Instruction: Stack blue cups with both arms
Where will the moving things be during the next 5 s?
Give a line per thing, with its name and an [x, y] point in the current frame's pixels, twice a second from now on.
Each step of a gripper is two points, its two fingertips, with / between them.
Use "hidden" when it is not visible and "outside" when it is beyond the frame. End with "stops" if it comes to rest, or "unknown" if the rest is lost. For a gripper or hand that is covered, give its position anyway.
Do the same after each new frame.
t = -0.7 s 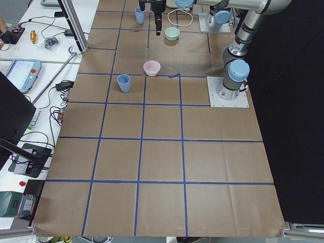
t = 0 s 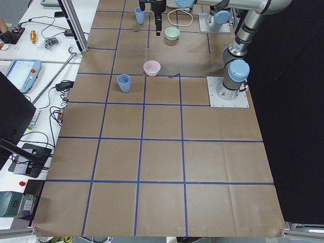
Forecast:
blue cup: [124, 83] [124, 83] [124, 83] [124, 83] [124, 83] [123, 82] [121, 79] [123, 71] [127, 59] [132, 48] [133, 46]
right gripper: [158, 35]/[158, 32] [150, 43]/[150, 40] [141, 50]/[141, 47] [133, 62]/[134, 59] [126, 75]/[127, 71] [121, 81]/[122, 77] [120, 76]/[121, 73] [123, 67]/[123, 65] [128, 56]/[128, 54] [133, 45]/[133, 43] [136, 39]/[136, 37]

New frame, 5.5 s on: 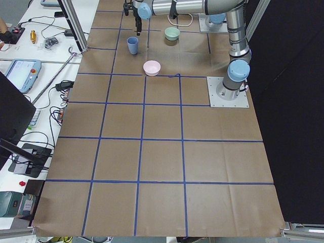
blue cup: hidden hidden [136, 19] [133, 28] [132, 33] [132, 37] [132, 40] stops
left gripper: outside outside [138, 14]/[138, 12] [135, 23]/[135, 21] [134, 28]/[134, 25] [134, 31]/[134, 28] [134, 33]/[134, 30] outside outside outside outside
right gripper: [138, 35]/[139, 32] [147, 34]/[147, 31] [156, 34]/[156, 30] stops

